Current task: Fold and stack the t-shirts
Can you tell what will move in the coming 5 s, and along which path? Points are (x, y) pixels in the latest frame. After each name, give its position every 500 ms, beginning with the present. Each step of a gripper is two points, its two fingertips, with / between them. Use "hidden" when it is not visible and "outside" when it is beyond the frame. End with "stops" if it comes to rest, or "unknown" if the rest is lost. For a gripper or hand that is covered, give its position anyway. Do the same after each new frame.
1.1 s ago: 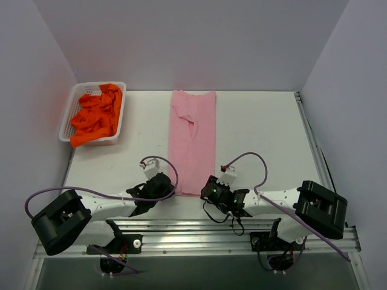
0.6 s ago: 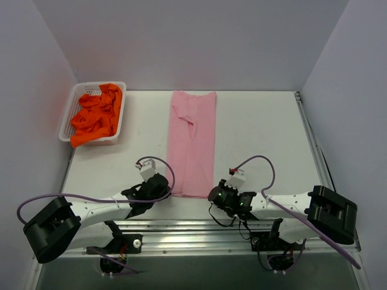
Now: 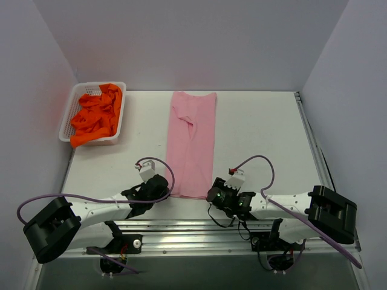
pink t-shirt: (191, 146) (191, 146) (191, 147) (193, 152) (194, 143) (195, 135) stops
robot's left gripper: (168, 189)/(168, 189) (168, 189)/(168, 189) (166, 189)/(166, 189) (166, 196)/(166, 196) (171, 178)/(171, 178) (171, 157)/(171, 157) (169, 132)/(178, 127) (156, 118)/(170, 110) (158, 173)/(173, 166) (165, 167)/(179, 158) (172, 165)/(174, 164)
robot's right gripper: (210, 192)/(220, 196) (203, 190)/(211, 192) (206, 192)/(207, 192) (214, 201)/(215, 201) (214, 174)/(215, 175) (218, 152)/(220, 152) (206, 125)/(221, 131) (218, 113)/(238, 122) (222, 157)/(241, 165) (210, 156)/(227, 163) (213, 156)/(216, 157)

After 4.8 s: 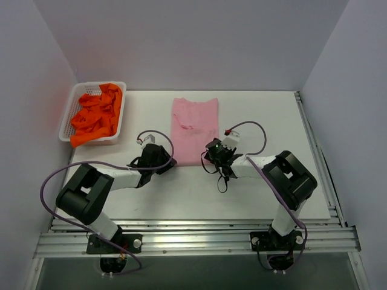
pink t-shirt: (195, 134) (195, 134) (196, 153) (192, 150) (192, 148) (194, 141) (195, 138) (194, 138) (189, 136) (215, 115) (251, 112)
robot's left gripper: (170, 165)/(176, 162) (174, 164)/(174, 164) (174, 177)/(174, 177) (165, 166)/(165, 166) (166, 140)/(166, 140) (148, 112)/(160, 102) (146, 132)/(159, 122) (149, 139)/(162, 131) (150, 140)/(162, 131) (150, 140)/(162, 132) (152, 143)/(163, 135)
robot's right gripper: (210, 154)/(219, 158) (214, 157)/(215, 157) (218, 174)/(220, 175) (217, 160)/(219, 160) (218, 140)/(219, 141) (221, 106)/(239, 114) (219, 121)/(239, 128) (208, 134)/(226, 139) (202, 133)/(203, 134) (238, 115)/(239, 116) (282, 113)/(294, 126)

